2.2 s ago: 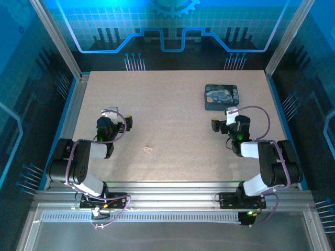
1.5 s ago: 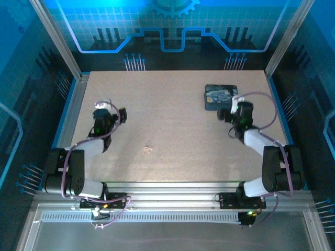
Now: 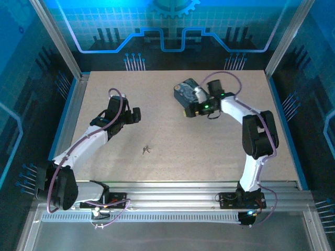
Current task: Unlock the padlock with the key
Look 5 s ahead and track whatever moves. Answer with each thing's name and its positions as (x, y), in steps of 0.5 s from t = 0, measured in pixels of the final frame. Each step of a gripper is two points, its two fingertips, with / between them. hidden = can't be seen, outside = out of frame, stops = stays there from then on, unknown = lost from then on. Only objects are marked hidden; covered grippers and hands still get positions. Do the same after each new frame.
dark blue Starry Night box: (191, 96) (189, 96) (176, 105) (163, 113) (150, 122) (150, 122) (154, 119) (155, 117) stops
robot's left gripper: (117, 114)/(136, 112) (114, 114)/(133, 112) (114, 113)/(133, 111) (114, 113)/(133, 111) (123, 126)/(140, 121) (135, 119)/(151, 114) (146, 108)/(160, 103) (140, 103)/(155, 97) (119, 125)/(135, 118) (113, 139)/(128, 130) (112, 137)/(128, 128)
robot's right gripper: (186, 113)/(194, 111) (195, 97)/(206, 95) (197, 93)/(207, 93) (180, 111)/(188, 110) (156, 121)/(164, 122) (158, 122)/(166, 123) (155, 128)/(162, 129) (152, 130)/(162, 128) (143, 148)/(151, 142) (142, 152)/(150, 145) (147, 148)/(149, 146)

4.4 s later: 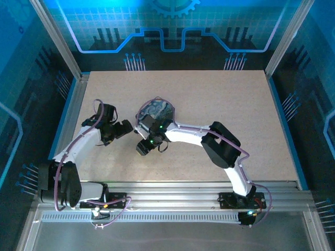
small silver keys on a ring: hidden hidden hidden (159, 144) hidden hidden hidden hidden hidden (173, 135) (172, 132)
robot's left gripper: (113, 139)/(129, 130) (112, 138)/(128, 129) (120, 142)/(134, 134) (136, 145)/(148, 138) (125, 145)/(136, 136) (121, 147)/(131, 137) (124, 148)/(134, 139) (142, 148)/(151, 142) (154, 140)/(160, 136) (165, 139)/(170, 135) (169, 138)/(172, 135)
robot's right gripper: (141, 151)/(149, 144) (147, 148)/(149, 146) (157, 145)/(158, 144) (164, 142)/(166, 142) (152, 141)/(157, 137) (156, 144)/(159, 141) (160, 141)/(161, 141) (171, 133)/(171, 133) (172, 129)/(172, 129) (175, 133)/(175, 133) (174, 129)/(174, 129)

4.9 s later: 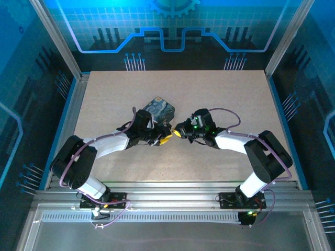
robot's left gripper: (168, 139)/(172, 135) (170, 137)/(173, 134) (171, 135)/(172, 134) (166, 137)/(166, 137) (170, 139)/(170, 139) (171, 140)/(171, 140) (172, 141)/(172, 141) (170, 139)/(170, 139) (163, 134)/(167, 133) (167, 134)/(170, 133) (170, 134)/(170, 134)
robot's right gripper: (174, 130)/(174, 130) (173, 129)/(173, 129) (172, 130)/(172, 130) (175, 130)/(178, 133) (178, 128)/(182, 129) (176, 134)/(178, 133) (175, 135)/(176, 134) (173, 135)/(173, 135) (175, 136)/(175, 136) (174, 130)/(174, 130) (173, 132)/(173, 132)

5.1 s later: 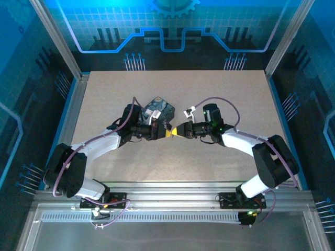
small silver keys on a ring: (172, 134) (172, 134) (172, 134) (171, 134) (171, 132) (171, 130) (171, 128) (169, 127) (168, 126) (168, 127) (171, 132)
robot's left gripper: (169, 135)/(169, 135) (170, 136)/(170, 136) (169, 135)/(169, 135) (169, 133)/(169, 133) (169, 132)/(169, 132) (166, 128)/(170, 134) (158, 126)/(165, 126) (162, 129)/(167, 127) (164, 129)/(166, 128) (166, 129)/(166, 129) (167, 133)/(167, 133)
robot's right gripper: (173, 132)/(174, 132) (176, 127)/(179, 130) (178, 125)/(180, 130) (172, 126)/(174, 131) (171, 127)/(172, 130) (172, 129)/(172, 129) (173, 127)/(173, 127) (170, 123)/(170, 123) (169, 123)/(169, 123) (169, 124)/(170, 126) (177, 125)/(179, 127)

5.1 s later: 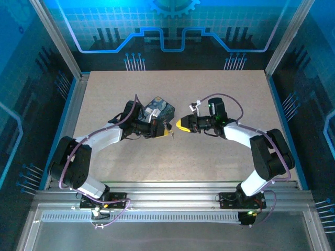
small silver keys on a ring: (171, 133) (171, 133) (170, 133) (170, 133) (180, 131) (187, 130) (193, 129) (194, 129) (193, 130) (193, 131) (188, 129)
robot's left gripper: (167, 134)/(167, 134) (168, 133)/(168, 133) (168, 133)/(168, 133) (164, 131)/(168, 129) (161, 132)/(170, 130) (164, 130)/(175, 125) (163, 129)/(172, 122) (160, 127)/(168, 121) (159, 128)/(164, 124) (158, 127)/(162, 124) (164, 126)/(168, 122)
robot's right gripper: (177, 125)/(178, 126) (172, 129)/(174, 130) (171, 131)/(171, 132) (171, 133)/(171, 133) (181, 131)/(181, 131) (191, 129)/(191, 129) (198, 127)/(198, 127) (196, 128)/(196, 128) (195, 129)/(195, 129) (195, 130)/(195, 130) (190, 128)/(190, 128)

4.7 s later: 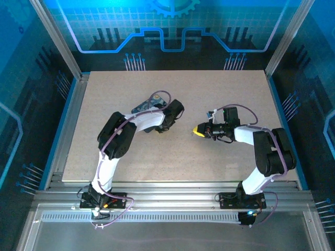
small silver keys on a ring: (193, 132) (185, 128) (182, 118) (176, 118) (174, 117) (173, 116) (171, 116) (169, 117) stops
small black padlock: hidden (170, 123) (168, 120) (166, 117) (165, 117) (164, 117) (163, 117) (162, 117) stops
robot's left gripper: (159, 128)/(163, 125) (169, 124)/(172, 119) (168, 122)/(170, 117) (167, 119)/(168, 113) (166, 118)/(167, 112) (167, 118)/(167, 113) (164, 119)/(165, 113) (164, 118)/(164, 113) stops
robot's right gripper: (194, 131)/(194, 131) (188, 126)/(188, 126) (183, 117)/(183, 117) (178, 117)/(178, 117) (177, 115)/(177, 115) (175, 114)/(175, 114) (174, 114)/(174, 114) (172, 116)/(172, 116) (171, 118)/(171, 118) (170, 117)/(170, 117) (170, 115)/(170, 115)

